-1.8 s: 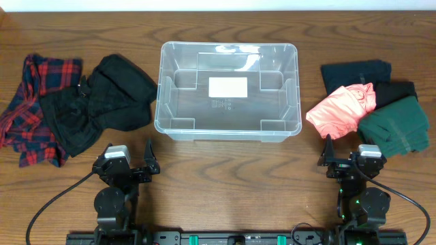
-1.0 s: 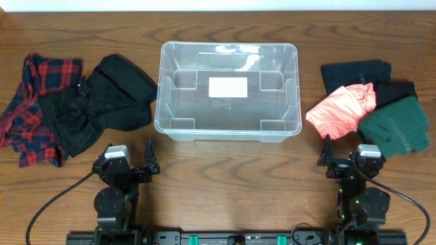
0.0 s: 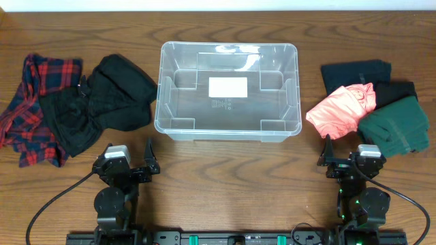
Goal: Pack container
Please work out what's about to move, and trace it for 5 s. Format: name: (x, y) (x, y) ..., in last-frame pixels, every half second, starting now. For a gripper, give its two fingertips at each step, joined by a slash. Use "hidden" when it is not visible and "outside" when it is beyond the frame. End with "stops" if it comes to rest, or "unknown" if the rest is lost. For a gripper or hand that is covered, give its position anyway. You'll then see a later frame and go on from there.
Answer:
large black garment: (99, 103) (99, 103) (99, 103) (99, 103) (99, 103) (99, 103) (99, 102) (103, 97) (107, 87) (129, 70) (202, 70)
robot's left gripper: (112, 144)/(148, 140) (105, 141)/(142, 136) (93, 94)/(130, 85) (115, 112)/(142, 93) (103, 120)/(120, 93) (108, 125)/(123, 100) (117, 118)/(123, 108) (123, 112)/(124, 110) (94, 84)/(96, 82) (141, 71)/(143, 69) (219, 74)/(221, 72)

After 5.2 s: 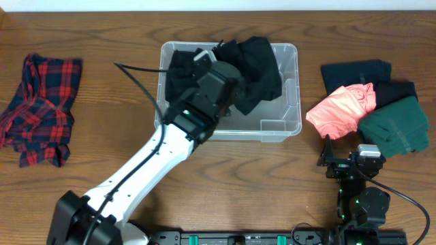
large black garment: (225, 76) (235, 79) (236, 81) (238, 82) (237, 91) (234, 98) stops
robot's left gripper: (232, 80)/(234, 79) (224, 85)/(242, 73) (224, 86)/(251, 67) (232, 88)/(259, 71) (232, 98)/(260, 81) (227, 87)/(255, 78) (233, 75)/(239, 76) (232, 91)/(237, 93) (196, 59)/(233, 64) (78, 75)/(117, 62) (54, 79)/(88, 73)

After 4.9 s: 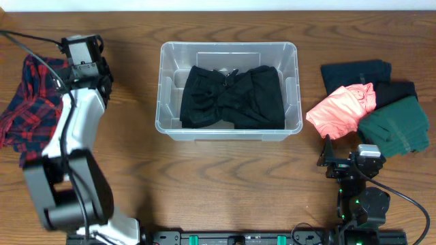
red and navy plaid shirt: (41, 110) (41, 110) (41, 110) (41, 110) (69, 81) (96, 65) (151, 57) (219, 63) (223, 67) (225, 59) (228, 85)
robot's left gripper: (57, 78)/(91, 70) (49, 92)/(81, 87) (48, 87)/(79, 85) (60, 86)/(61, 86) (70, 57)/(71, 57) (54, 25)/(55, 24) (163, 22)/(164, 22) (220, 43)/(221, 44) (232, 50)/(233, 51) (231, 44)/(231, 45) (243, 49)/(246, 73)

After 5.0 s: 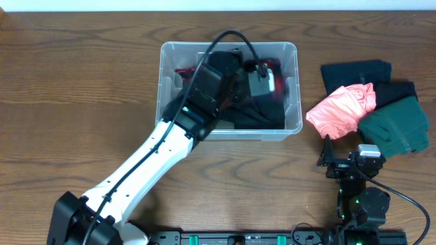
robot's left gripper: (243, 49)/(246, 73) (233, 62)/(234, 63) (230, 97)/(230, 97) (231, 102)/(232, 102) (166, 74)/(191, 78) (93, 96)/(126, 82) (86, 117)/(113, 99) stops
robot's right gripper: (328, 135)/(366, 138) (328, 135)/(366, 138) (328, 135)/(366, 138) (328, 135)/(366, 138) (328, 135)/(366, 138) (328, 135)/(366, 138) (315, 138)/(352, 134) (314, 126)/(350, 123) (306, 96)/(342, 90) (316, 115)/(349, 125) (320, 115)/(344, 126)

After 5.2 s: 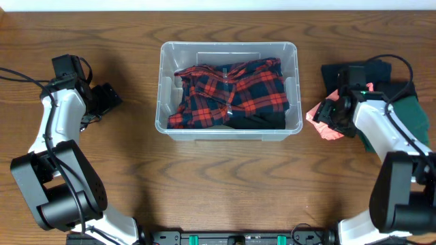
pink garment: (341, 110) (340, 109) (336, 98) (305, 63) (206, 60) (179, 74) (179, 74) (180, 74) stops
robot's right gripper: (320, 118)/(340, 128) (330, 125)/(331, 125) (342, 99)/(342, 99) (307, 64)/(307, 64) (205, 65)/(205, 65) (189, 86)/(189, 86) (198, 77)/(199, 77) (178, 88)/(195, 71) (167, 73)/(175, 65) (174, 61)/(174, 61) (178, 79)/(178, 79)

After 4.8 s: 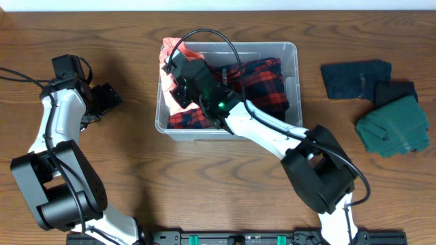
robot's right gripper: (174, 77)/(174, 77) (183, 74)/(183, 74) (176, 48)/(176, 48) (173, 45)/(173, 45) (177, 62)/(177, 62) (167, 49)/(197, 34) (275, 48)/(319, 43) (374, 91)/(411, 114) (360, 110)/(395, 123) (360, 111)/(390, 120) (358, 113)/(387, 121)

